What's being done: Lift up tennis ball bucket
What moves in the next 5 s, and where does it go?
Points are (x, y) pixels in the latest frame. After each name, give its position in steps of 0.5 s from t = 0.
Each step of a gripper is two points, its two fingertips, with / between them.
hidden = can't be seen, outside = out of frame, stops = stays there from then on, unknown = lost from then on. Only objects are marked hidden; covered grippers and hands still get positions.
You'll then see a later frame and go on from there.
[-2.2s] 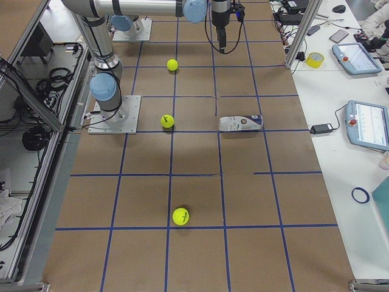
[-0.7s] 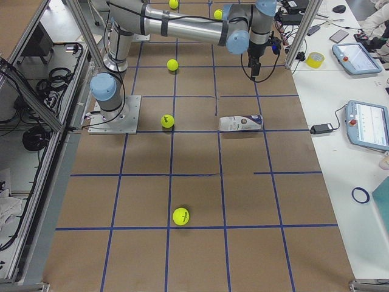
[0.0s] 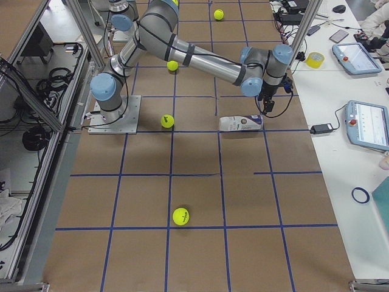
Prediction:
white tennis ball can: (241, 123) (241, 123) (241, 123) (241, 121) (237, 104) (232, 80) (228, 63) (226, 58) (224, 57) (222, 55) (221, 54)
left gripper: (265, 114)/(266, 109) (262, 123)/(263, 117) (261, 128)/(261, 121) (260, 125)/(260, 120) (256, 105)/(255, 100) (249, 75)/(246, 71) (241, 53)/(236, 50) (232, 46)/(227, 44) (228, 44)/(222, 42) (223, 42)/(216, 41) (227, 43)/(220, 41)

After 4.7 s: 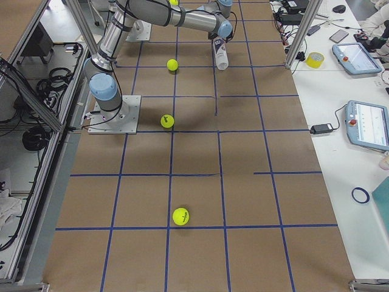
white tennis ball can: (221, 54) (221, 54) (221, 54) (221, 54) (221, 54) (221, 54) (221, 53) (222, 51) (222, 49) (226, 42) (229, 36)
left gripper: (221, 41)/(214, 40) (232, 44)/(225, 42) (237, 44)/(231, 42) (232, 41)/(225, 37) (226, 37)/(220, 32) (222, 40)/(218, 36) (220, 44)/(218, 40) (219, 47)/(218, 44) (218, 51)/(217, 47) stops
right gripper: outside outside outside outside outside outside (226, 25)/(222, 24) (225, 30)/(221, 29) (224, 35)/(220, 34) (228, 28)/(223, 27) (231, 21)/(226, 21)

